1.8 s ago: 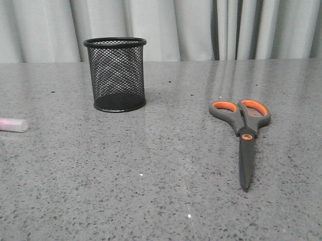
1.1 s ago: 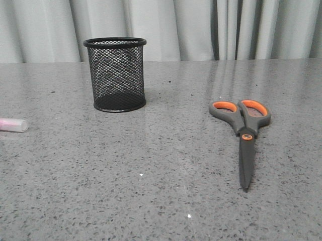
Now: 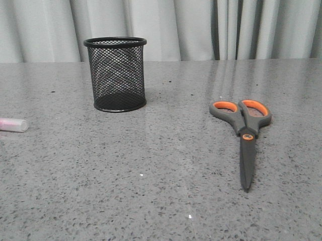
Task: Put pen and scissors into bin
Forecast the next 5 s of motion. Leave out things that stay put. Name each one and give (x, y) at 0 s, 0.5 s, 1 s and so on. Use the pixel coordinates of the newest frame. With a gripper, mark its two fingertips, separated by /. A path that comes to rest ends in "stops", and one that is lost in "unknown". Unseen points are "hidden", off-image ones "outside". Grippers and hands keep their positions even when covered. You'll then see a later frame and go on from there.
pink pen with clear cap: (11, 125) (11, 125) (11, 125) (11, 125) (11, 125) (11, 125) (14, 98) (18, 57) hidden (121, 10) (117, 32)
robot's left gripper: outside outside outside (0, 98)/outside (29, 107)/(14, 119) (28, 131)/(14, 141) (36, 132)/(32, 136) outside outside outside (148, 10)/(157, 5)

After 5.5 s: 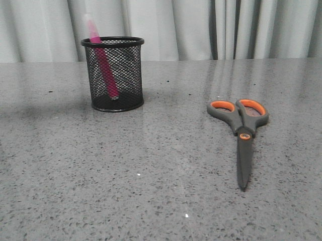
pink pen with clear cap: (103, 57) (103, 57) (110, 57) (107, 57) (105, 57) stops
grey and orange scissors: (244, 132) (244, 132) (244, 132) (244, 132) (244, 132) (244, 132) (234, 129) (234, 121) hidden (114, 6) (107, 7)
robot's right gripper: outside outside outside (212, 52)/(249, 43) (207, 101)/(253, 99) (212, 128)/(255, 127) (215, 128)/(238, 128) (218, 115)/(235, 115) outside outside outside

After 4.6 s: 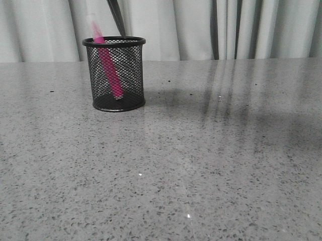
pink pen with clear cap: (105, 57) (105, 57) (113, 62) (115, 63) (116, 64) (117, 63) (119, 62) (122, 62) (124, 62) stops
grey and orange scissors: (114, 6) (105, 8) (92, 24) (94, 35) (96, 41) (96, 42) (95, 44) (98, 44) (101, 44) stops
robot's right gripper: outside outside (77, 3)/(90, 3) (80, 27)/(91, 26) (83, 28)/(94, 27) (80, 25)/(100, 25) outside outside stops

